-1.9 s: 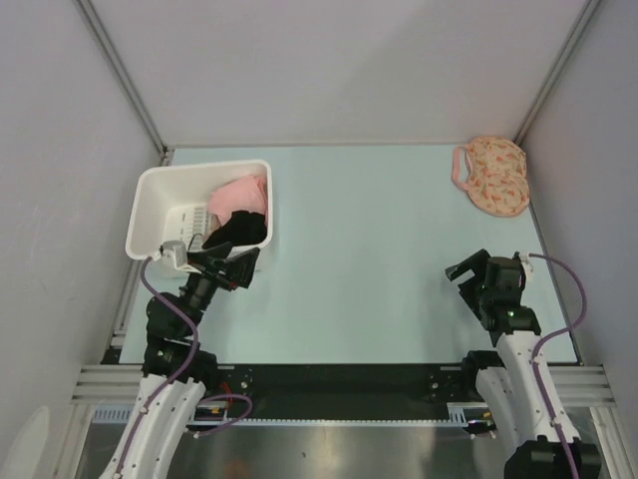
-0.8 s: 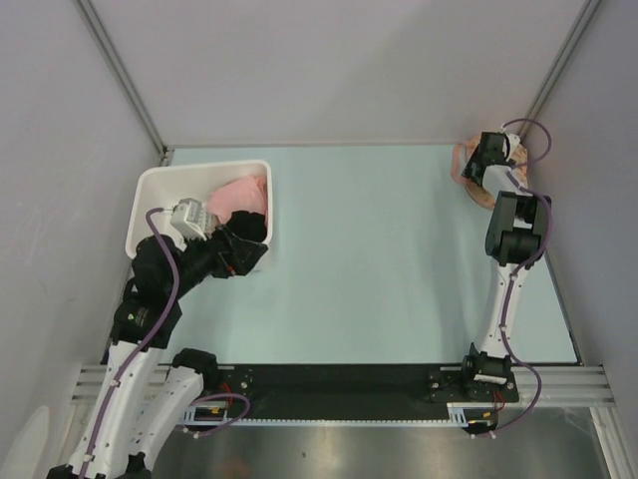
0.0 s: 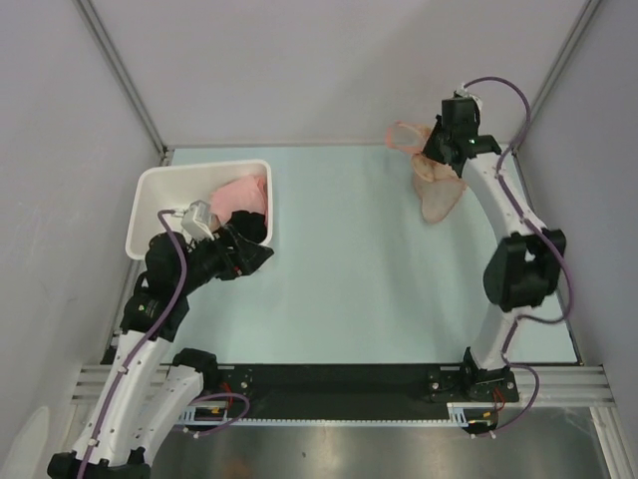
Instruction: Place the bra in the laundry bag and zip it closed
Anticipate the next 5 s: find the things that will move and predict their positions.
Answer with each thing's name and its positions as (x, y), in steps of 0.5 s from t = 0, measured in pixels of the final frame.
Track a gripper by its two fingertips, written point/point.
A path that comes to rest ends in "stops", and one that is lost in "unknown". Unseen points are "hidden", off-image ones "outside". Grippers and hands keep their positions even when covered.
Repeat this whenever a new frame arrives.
peach patterned mesh laundry bag: (434, 178) (412, 202) (378, 219) (356, 246) (383, 274) (396, 288) (390, 282) stops
robot's left gripper: (250, 254)/(271, 249) (288, 267)/(309, 266) (311, 254)/(334, 256) (300, 241)/(323, 243) (326, 278)/(350, 280) (346, 296)/(363, 300) (340, 275)/(359, 276) (295, 209)/(327, 212) (223, 182)/(244, 174) (241, 190)/(262, 182) (243, 185)/(263, 180)
robot's right gripper: (432, 152)/(432, 152) (388, 222)/(388, 222) (378, 199)/(378, 199) (387, 229)/(387, 229) (434, 279)/(432, 311) (470, 290)/(479, 317) (431, 287)/(457, 308) (428, 250)/(459, 268) (412, 256)/(442, 273) (414, 258)/(444, 274) (416, 260)/(446, 276)

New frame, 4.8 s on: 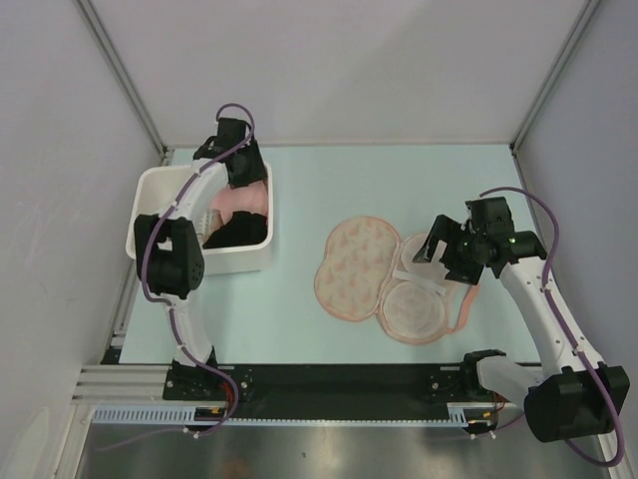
beige bra: hidden hidden hidden hidden hidden hidden (246, 167) (276, 207) (228, 203) (228, 218) (228, 218)
pink bra: (238, 199) (238, 197) (238, 197) (238, 197) (238, 198) (235, 197) (216, 164) (240, 186) (202, 187) (204, 207) (206, 214)
robot's left gripper: (247, 184)/(264, 178) (248, 189)/(258, 187) (221, 142)/(221, 142) (211, 137)/(239, 129) (228, 182)/(254, 174) (240, 186)/(240, 186) (206, 127)/(206, 127) (227, 150)/(227, 150) (193, 159)/(202, 156) (204, 193)/(215, 190) (218, 212)/(238, 207)
robot's right gripper: (415, 260)/(445, 275) (415, 260)/(445, 276) (415, 261)/(445, 276) (413, 260)/(442, 275) (415, 261)/(445, 276) (416, 260)/(446, 276) (408, 248)/(437, 264) (400, 245)/(429, 258) (401, 249)/(431, 263) (401, 254)/(430, 269) (401, 255)/(431, 269)

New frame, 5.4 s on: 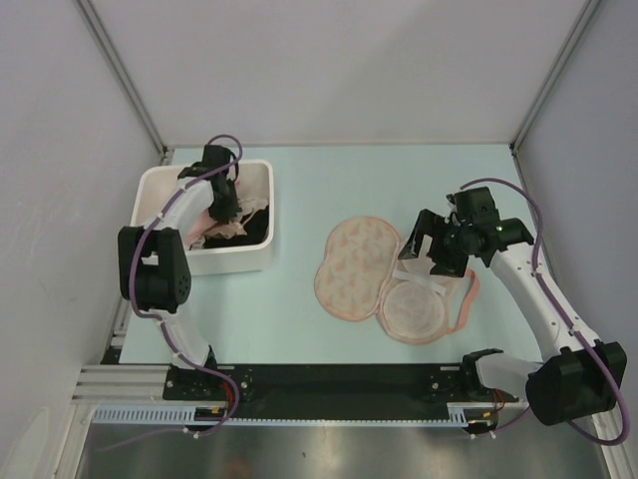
peach patterned mesh laundry bag: (388, 279) (388, 279) (388, 279) (389, 224) (394, 219) stops
beige bra: (228, 220) (200, 153) (254, 171) (314, 267) (336, 304) (360, 325) (367, 332) (366, 331) (351, 303) (311, 294) (359, 322)
robot's left gripper: (230, 220)/(231, 220) (202, 152)/(202, 152) (252, 164)/(252, 164) (310, 261)/(310, 261) (332, 299)/(341, 303) (327, 303)/(344, 314) (340, 327)/(356, 339) (338, 324)/(356, 335) (318, 302)/(337, 310) (278, 246)/(301, 253) (309, 289)/(332, 297)
robot's right gripper: (400, 257)/(430, 271) (394, 262)/(425, 275) (370, 286)/(403, 291) (372, 234)/(402, 238) (376, 240)/(410, 244) (372, 307)/(400, 313) (378, 333)/(392, 338) (374, 339)/(385, 344) (348, 287)/(348, 287) (366, 305)/(366, 305) (407, 317)/(407, 317)

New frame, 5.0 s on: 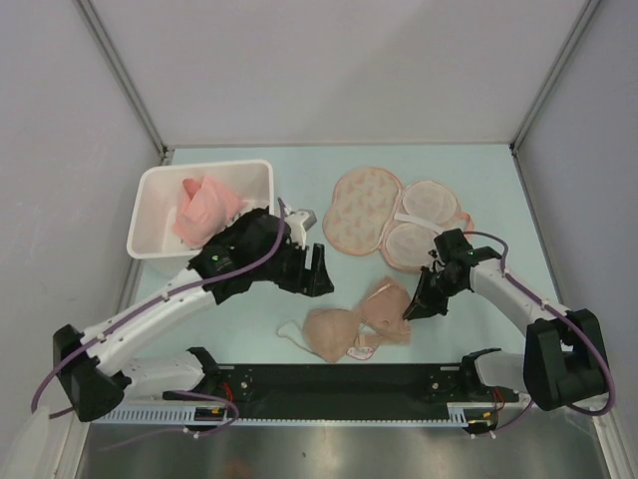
beige bra: (359, 322) (359, 322) (361, 320) (369, 294) (381, 289) (386, 286) (362, 289) (351, 294) stops
robot's left gripper: (309, 281)/(333, 287) (321, 320)/(342, 345) (324, 321)/(341, 343) (343, 320)/(343, 320) (352, 316)/(352, 316) (359, 309)/(359, 309) (343, 297)/(343, 297) (318, 308)/(318, 308) (319, 316)/(319, 316) (319, 317)/(319, 317) (322, 322)/(322, 322)
robot's right gripper: (405, 317)/(405, 317) (408, 317)/(408, 317) (407, 312)/(407, 312) (411, 290)/(411, 290) (436, 248)/(436, 248) (437, 249)/(437, 249) (422, 257)/(442, 259) (418, 229)/(443, 237) (353, 220)/(380, 239) (352, 249)/(367, 271) (358, 254)/(370, 273)

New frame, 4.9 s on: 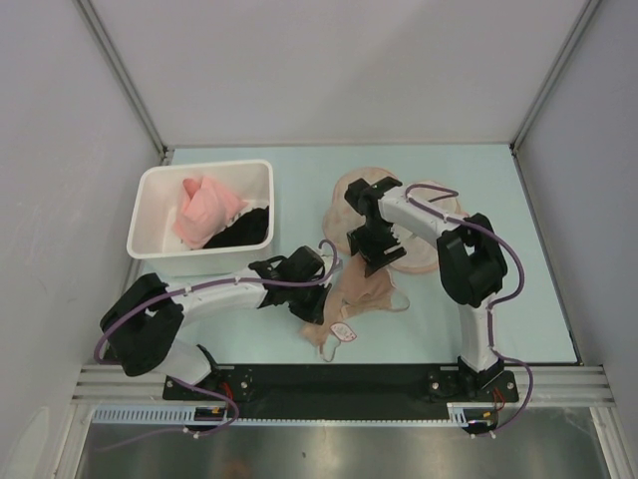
beige bra: (351, 297) (349, 296) (348, 296) (352, 307) (349, 318) (346, 326) (350, 322) (383, 292) (416, 262) (447, 259) (445, 261)
robot's left gripper: (321, 321)/(321, 321) (323, 322)/(323, 322) (319, 321)/(319, 321) (323, 315)/(323, 315) (313, 298)/(331, 308) (313, 290)/(333, 301) (320, 296)/(336, 305) (319, 280)/(337, 289) (348, 230)/(360, 234) (368, 219)/(373, 219) (358, 256)/(360, 256)
robot's right gripper: (356, 255)/(369, 275) (361, 262)/(364, 267) (365, 246)/(365, 246) (389, 305)/(389, 305) (386, 298)/(405, 314) (393, 296)/(412, 315) (383, 308)/(390, 315) (396, 264)/(396, 264) (442, 215)/(442, 215) (465, 225)/(465, 225) (466, 228)/(466, 228)

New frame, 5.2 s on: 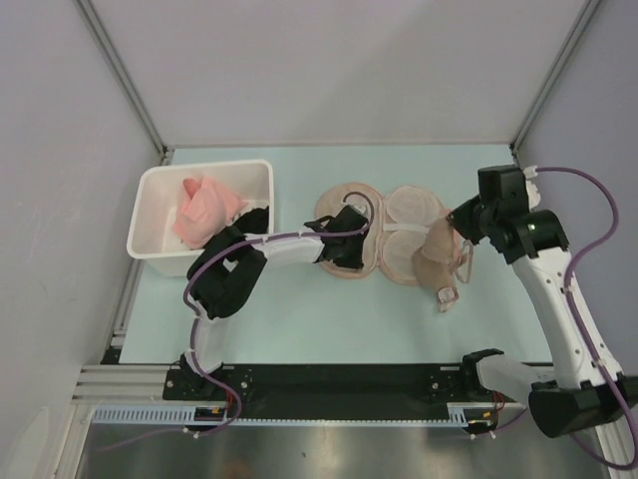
beige bra: (440, 260) (417, 245) (416, 235) (416, 232) (416, 232) (415, 230) (413, 228) (398, 228) (383, 232) (376, 235) (376, 235)
robot's left gripper: (359, 267)/(361, 267) (349, 275)/(361, 278) (346, 239)/(363, 245) (369, 216)/(389, 218) (371, 215)/(391, 213) (376, 214)/(385, 213) (379, 218)/(380, 218) (366, 224)/(380, 222) (326, 232)/(346, 229) (331, 246)/(352, 246) (325, 254)/(347, 252)
robot's right gripper: (451, 218)/(451, 218) (408, 204)/(408, 204) (385, 193)/(399, 207) (438, 219)/(458, 239) (423, 236)/(440, 254) (422, 237)/(439, 254) (424, 240)/(428, 244) (378, 237)/(384, 236) (360, 269)/(386, 261) (398, 228)/(415, 239) (389, 224)/(398, 233)

